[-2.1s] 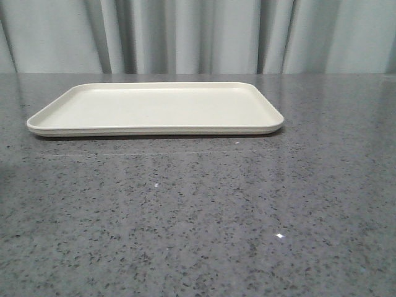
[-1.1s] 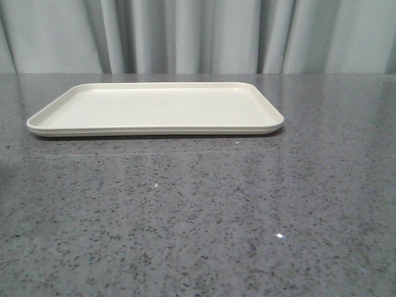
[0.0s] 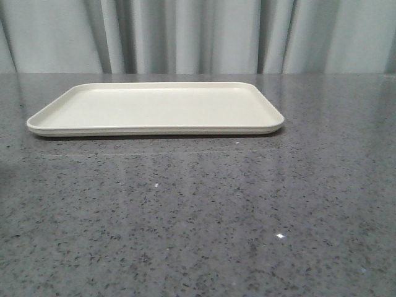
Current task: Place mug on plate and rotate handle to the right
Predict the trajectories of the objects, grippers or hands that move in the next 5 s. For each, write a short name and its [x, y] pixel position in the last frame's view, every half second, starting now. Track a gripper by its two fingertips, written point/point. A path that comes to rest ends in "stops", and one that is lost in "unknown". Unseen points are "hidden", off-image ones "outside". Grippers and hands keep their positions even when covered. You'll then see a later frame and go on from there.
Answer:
robot's left gripper: outside outside outside outside outside outside outside outside outside outside [84, 7]/[87, 6]

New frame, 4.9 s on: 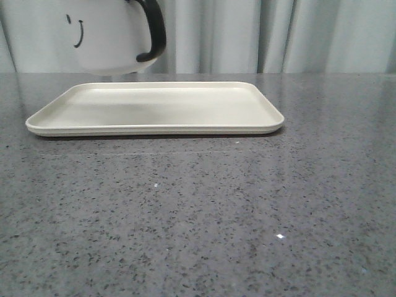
white smiley mug with black handle: [110, 32] [144, 60] [160, 78] [163, 83] stops
robot's left gripper: [66, 2]/[70, 1] [118, 43]/[121, 42] [136, 68]/[139, 68] [137, 69]/[140, 69] [126, 72]/[153, 69] outside outside outside stops

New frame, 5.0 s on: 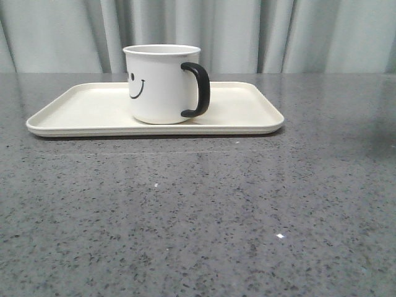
white smiley mug with black handle: [165, 84] [165, 84] [165, 84] [165, 84] [168, 78] [174, 64] [181, 49] [189, 40] [181, 50] [169, 65] [168, 73]
robot's right gripper: outside outside outside [162, 23]/[197, 27] [166, 37]/[189, 39] [173, 21]/[178, 21] outside outside outside [151, 12]/[154, 11] [152, 28]/[155, 27]

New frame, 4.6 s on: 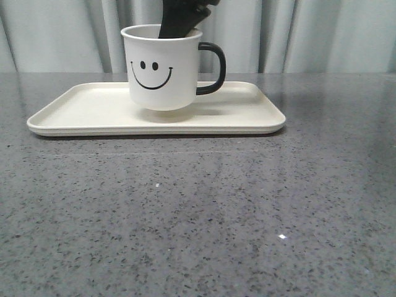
white smiley mug with black handle: [167, 67] [168, 74] [170, 81] [168, 84] stops
robot's right gripper: [151, 14]/[154, 13] [152, 32]/[155, 31] [152, 32]/[154, 31] [147, 35]/[158, 30] outside outside outside stops

